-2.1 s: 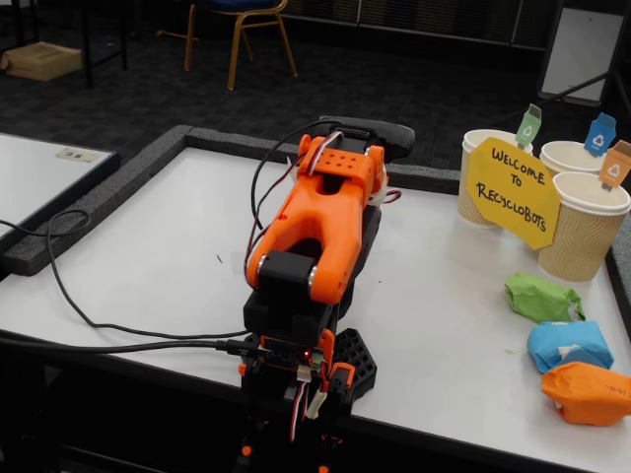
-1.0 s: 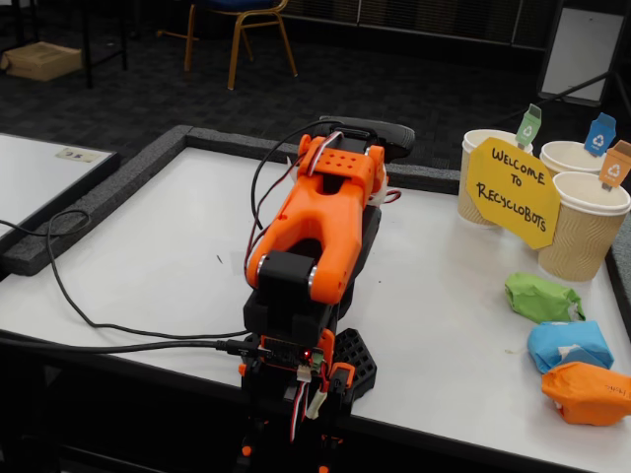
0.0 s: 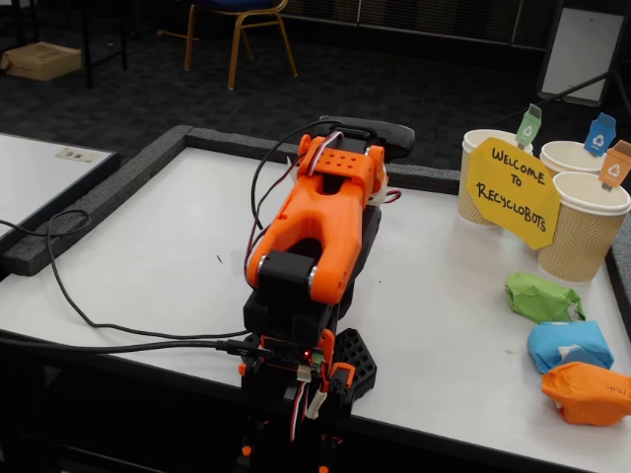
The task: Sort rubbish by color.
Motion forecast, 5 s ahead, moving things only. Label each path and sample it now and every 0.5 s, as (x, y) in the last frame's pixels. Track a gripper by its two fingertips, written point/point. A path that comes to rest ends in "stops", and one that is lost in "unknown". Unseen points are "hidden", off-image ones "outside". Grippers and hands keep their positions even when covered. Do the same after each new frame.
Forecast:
gripper: (359, 248)/(359, 248) (359, 248)/(359, 248) (359, 248)/(359, 248) (359, 248)/(359, 248) (359, 248)/(359, 248) (360, 248)/(361, 244) (388, 183)/(391, 174) (404, 138)/(407, 130) (411, 124)/(415, 114) (433, 143)/(439, 133) (459, 152)/(468, 141)

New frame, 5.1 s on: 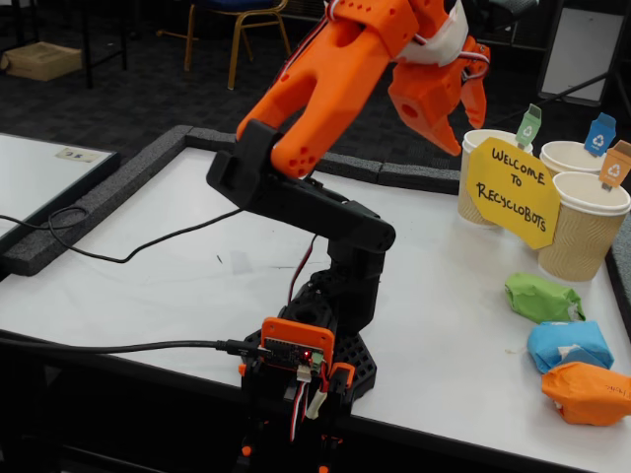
green paper packet: (543, 299) (543, 299) (543, 299) (543, 299) (543, 299) (543, 299) (544, 298) (547, 297) (550, 294) (555, 293) (555, 295)
gripper: (461, 156)/(469, 146) (481, 172)/(490, 163) (501, 186)/(512, 178) (522, 190)/(536, 181) (522, 200)/(537, 191) (529, 245)/(542, 237) (533, 291)/(538, 280) (536, 305)/(540, 293) (560, 286)/(564, 272) (560, 308)/(564, 294) (571, 302)/(571, 302)

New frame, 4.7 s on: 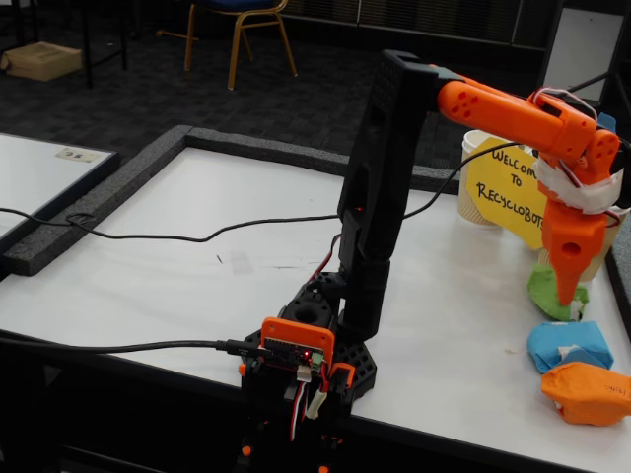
green paper packet: (557, 293) (554, 297) (554, 297) (562, 304) (574, 315) (586, 326) stops
blue paper packet: (570, 347) (570, 347) (570, 347) (571, 351) (572, 356) (573, 362) stops
gripper: (567, 306)/(570, 295) (569, 301)/(569, 300) (574, 268)/(574, 268) (566, 285)/(571, 267) (538, 322)/(545, 304) (550, 315)/(550, 313) (579, 287)/(579, 286) (602, 287)/(602, 287) outside (598, 305)/(598, 306) (580, 305)/(601, 305)

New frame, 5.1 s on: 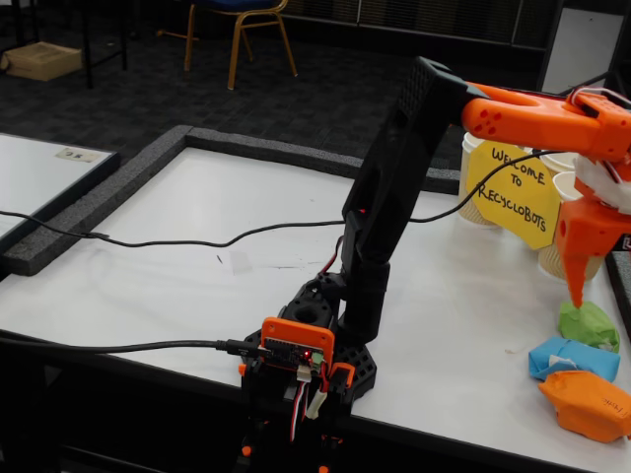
green paper packet: (588, 326) (585, 325) (576, 323) (590, 297) (610, 198) (589, 118) (557, 101) (508, 56) (458, 12) (473, 23) (487, 35)
gripper: (581, 307)/(612, 308) (552, 327)/(588, 334) (570, 330)/(577, 330) (583, 301)/(589, 302) (604, 204)/(611, 202) (579, 127)/(585, 123) (558, 118)/(563, 113) (530, 85)/(531, 80) (473, 19)/(473, 13) (463, 17)/(463, 11) (500, 52)/(500, 48)

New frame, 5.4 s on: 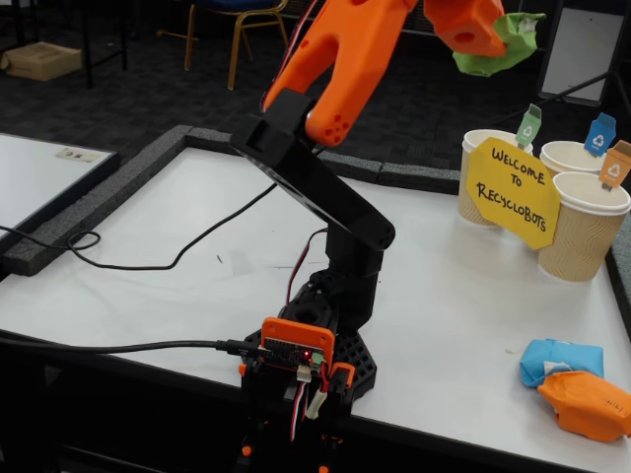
green paper packet: (498, 44) (508, 58) (519, 72) (520, 82) (519, 92) (516, 86) hidden hidden hidden hidden hidden
gripper: (507, 55)/(507, 50) (507, 79)/(506, 74) (532, 84)/(531, 80) (526, 86)/(524, 83) (534, 91)/(531, 88) (532, 80)/(529, 78) (532, 81)/(520, 70) (530, 84)/(525, 80) (513, 53)/(513, 53) (495, 49)/(495, 49) (473, 61)/(473, 61)

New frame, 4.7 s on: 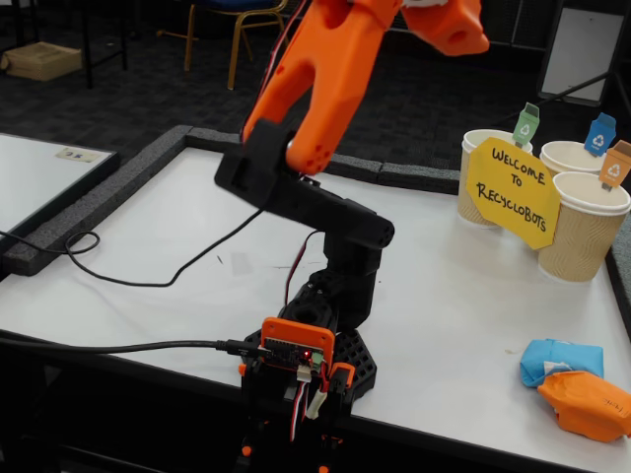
blue paper packet: (561, 363) (561, 363) (561, 363) (561, 363) (561, 363) (561, 363) (561, 363) (561, 363) (564, 368) (576, 375) (566, 346)
orange paper packet: (589, 405) (589, 405) (589, 405) (589, 405) (589, 405) (589, 405) (589, 405) (590, 406) (595, 414) (599, 428) (598, 427)
gripper: (488, 49)/(488, 49) (469, 73)/(469, 73) (482, 96)/(482, 96) (532, 156)/(532, 156) (586, 229)/(586, 229) (579, 288)/(579, 288) (577, 327)/(577, 327) (559, 364)/(562, 343) (552, 387)/(557, 362) (577, 392)/(577, 386) (568, 349)/(568, 345)

